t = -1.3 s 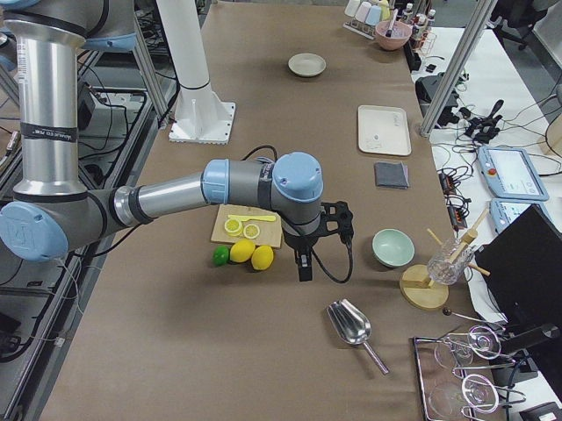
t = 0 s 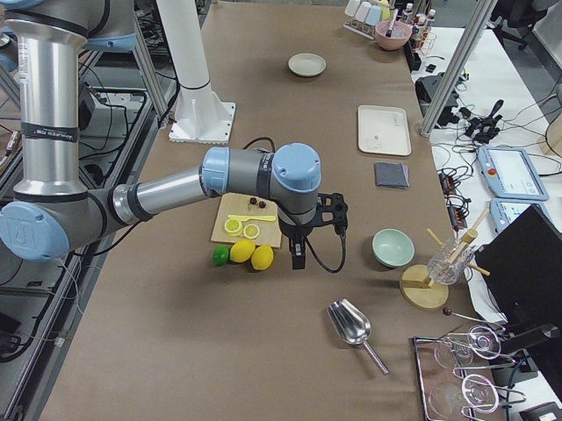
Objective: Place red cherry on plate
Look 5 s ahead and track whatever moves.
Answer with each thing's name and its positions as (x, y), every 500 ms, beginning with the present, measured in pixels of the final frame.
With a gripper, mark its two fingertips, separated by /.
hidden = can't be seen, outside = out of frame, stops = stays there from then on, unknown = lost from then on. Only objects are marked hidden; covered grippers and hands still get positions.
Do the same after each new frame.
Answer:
round cream plate: (306, 65) (306, 65) (306, 65) (306, 65) (306, 65) (305, 65) (304, 65) (303, 65) (309, 69) (321, 76) (332, 83)
robot's left gripper: outside (319, 2)/(319, 5) (312, 23)/(311, 25) (311, 40)/(309, 43) (307, 49)/(306, 52) (305, 55)/(304, 58) (304, 58)/(303, 61) (301, 59)/(301, 60) (298, 58)/(297, 58) (316, 64)/(316, 64) (326, 73)/(326, 73)
robot's right gripper: (295, 231)/(298, 264) (299, 225)/(302, 256) (296, 225)/(298, 256) (292, 225)/(293, 256) (291, 225)/(292, 256) (291, 226)/(292, 257) (291, 225)/(291, 257) (291, 225)/(291, 257) (290, 225)/(291, 257) (287, 223)/(288, 254) (284, 223)/(284, 254)

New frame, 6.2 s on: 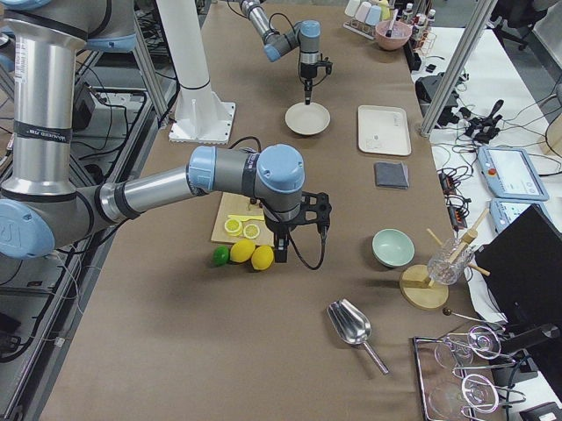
robot's left gripper: (304, 105)/(304, 105) (297, 111)/(297, 111) (297, 107)/(297, 110) (310, 69)/(310, 74) (324, 28)/(323, 31) (316, 5)/(316, 6) (313, 4)/(313, 6) (312, 6)/(312, 9) (312, 6)/(313, 9) (311, 3)/(310, 5) (309, 1)/(309, 3)
robot's right gripper: (282, 224)/(282, 256) (281, 225)/(280, 257) (280, 226)/(278, 258) (284, 221)/(283, 253) (293, 208)/(295, 239) (298, 200)/(300, 230) (301, 195)/(305, 224) (307, 215)/(311, 243) (301, 176)/(304, 199) (279, 155)/(279, 173) (270, 173)/(269, 192)

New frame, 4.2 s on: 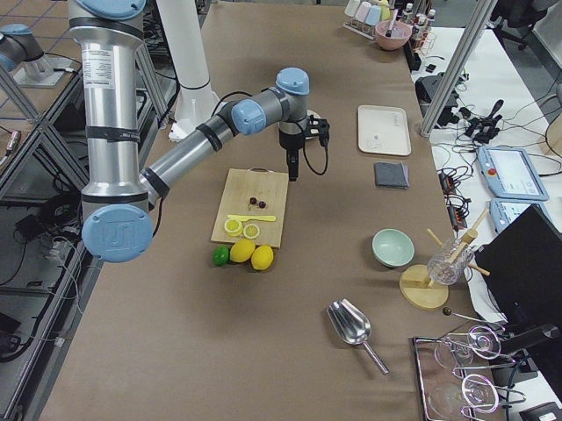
dark red cherry pair: (257, 203) (257, 203) (257, 203) (257, 203) (257, 203) (257, 203) (258, 199) (261, 194) (278, 176) (286, 150) (292, 121)
robot's left gripper: (312, 4)/(312, 7) (309, 2)/(309, 5) outside/(309, 2) outside outside stops
robot's right gripper: (291, 160)/(293, 181) (274, 161)/(273, 180) (268, 179)/(265, 198) (267, 184)/(261, 201) (265, 188)/(260, 205) (264, 193)/(260, 206) (262, 199)/(261, 202) (266, 192)/(265, 196) (281, 178)/(280, 182) (302, 135)/(301, 138) (302, 110)/(302, 113)

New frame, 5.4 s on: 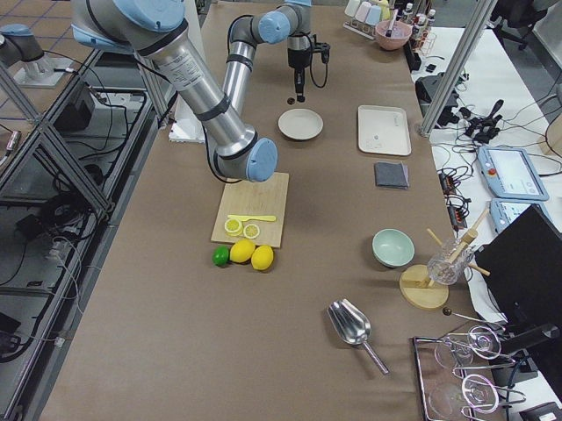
dark red cherry pair: (296, 101) (302, 108) (304, 114) (298, 120) (292, 125) (292, 125) (292, 125) (292, 125) hidden hidden hidden
robot's left gripper: outside outside outside outside outside outside outside/(309, 1) (308, 4)/(307, 7) (311, 9)/(310, 12) (315, 10)/(314, 15) outside/(318, 1)
robot's right gripper: (300, 99)/(300, 102) (305, 101)/(305, 103) (309, 117)/(309, 119) (300, 122)/(299, 124) (296, 122)/(295, 125) (299, 106)/(298, 117) (298, 102)/(297, 114) (307, 141)/(309, 157) (305, 161)/(307, 182) (293, 158)/(294, 181) (293, 161)/(293, 184)

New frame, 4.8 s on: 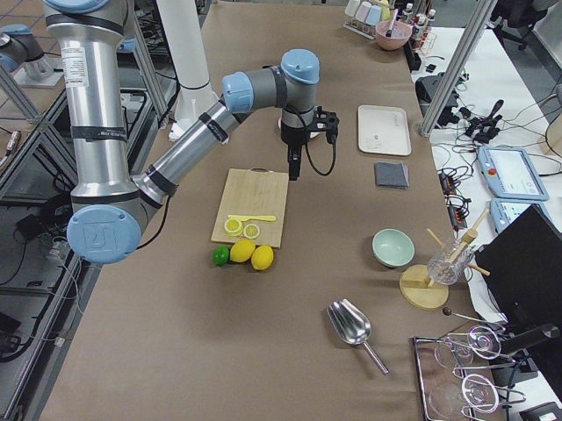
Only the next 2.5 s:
robot's left gripper: outside/(317, 6) outside/(313, 0) outside outside outside outside
robot's right gripper: (293, 157)/(293, 180) (287, 172)/(289, 195) (275, 184)/(278, 209) (270, 185)/(275, 210) (273, 191)/(276, 216) (276, 204)/(277, 231)

